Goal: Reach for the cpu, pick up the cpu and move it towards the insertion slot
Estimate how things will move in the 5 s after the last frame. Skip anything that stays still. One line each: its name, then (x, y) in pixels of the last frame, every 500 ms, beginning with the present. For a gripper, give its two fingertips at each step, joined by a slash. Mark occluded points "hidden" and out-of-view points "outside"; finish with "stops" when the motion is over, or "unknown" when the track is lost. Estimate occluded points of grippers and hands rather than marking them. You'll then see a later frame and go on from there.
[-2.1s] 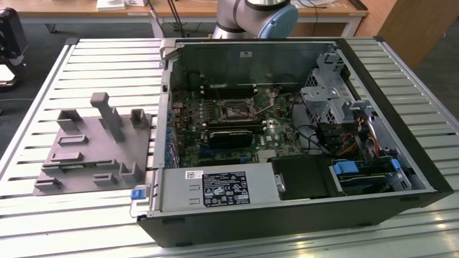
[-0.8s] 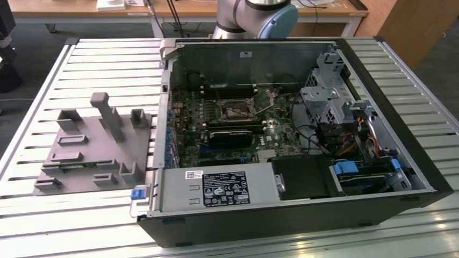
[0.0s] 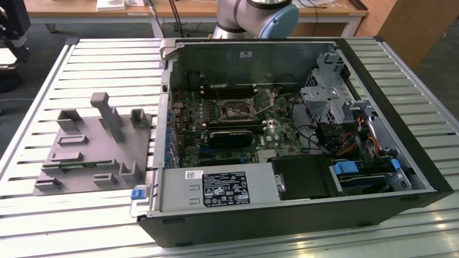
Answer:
square silver CPU: (3, 58) (8, 58) (14, 58) (20, 58) (27, 58) (33, 58) (39, 57) (47, 57) (53, 57) (60, 57) (66, 57)
black two-finger gripper: (0, 62)/(26, 61) (0, 62)/(32, 61) (1, 62)/(38, 61) (6, 62)/(45, 61) (11, 61)/(51, 61) (17, 61)/(56, 61) (24, 61)/(62, 61) (32, 61)/(70, 61) (38, 61)/(76, 61) (45, 61)/(82, 61) (51, 61)/(87, 61)

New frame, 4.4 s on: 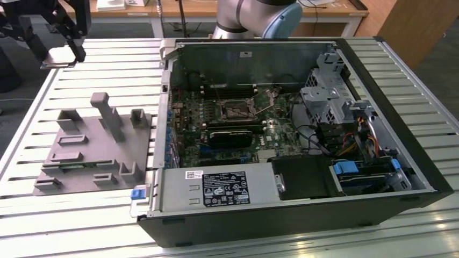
square silver CPU: (59, 57) (65, 57) (71, 57) (77, 57) (84, 57) (92, 57) (100, 56) (109, 56) (118, 56) (126, 56) (133, 55)
black two-finger gripper: (44, 61)/(80, 61) (50, 61)/(86, 61) (56, 61)/(92, 60) (62, 61)/(98, 60) (69, 61)/(104, 60) (77, 61)/(112, 59) (85, 61)/(120, 59) (94, 61)/(128, 59) (103, 61)/(137, 59) (110, 61)/(145, 59) (117, 61)/(151, 59)

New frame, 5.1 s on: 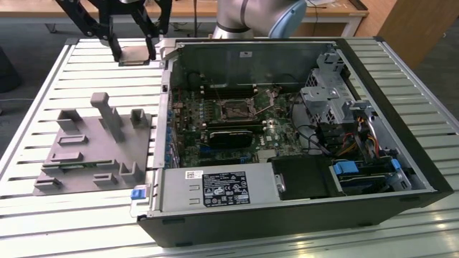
square silver CPU: (134, 55) (142, 55) (149, 55) (156, 54) (164, 54) (172, 54) (180, 54) (188, 54) (195, 54) (203, 53) (212, 53)
black two-finger gripper: (118, 61)/(152, 59) (126, 61)/(159, 59) (133, 60)/(166, 58) (141, 60)/(174, 58) (148, 60)/(181, 58) (156, 60)/(189, 58) (164, 59)/(197, 58) (172, 59)/(204, 58) (179, 59)/(212, 57) (188, 59)/(220, 57) (197, 59)/(228, 57)

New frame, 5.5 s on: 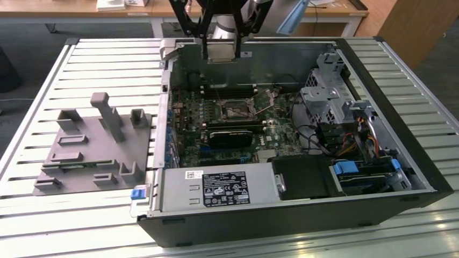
square silver CPU: (221, 53) (229, 52) (235, 50) (239, 48) (241, 44) (243, 43) (246, 41) (248, 40) (251, 39) (254, 37) (256, 36)
black two-finger gripper: (205, 59)/(237, 57) (214, 58)/(245, 57) (219, 55)/(251, 54) (224, 53)/(255, 51) (227, 49)/(257, 48) (229, 48)/(259, 46) (231, 46)/(261, 45) (233, 46)/(263, 44) (237, 44)/(266, 43) (240, 42)/(269, 41) (242, 41)/(271, 40)

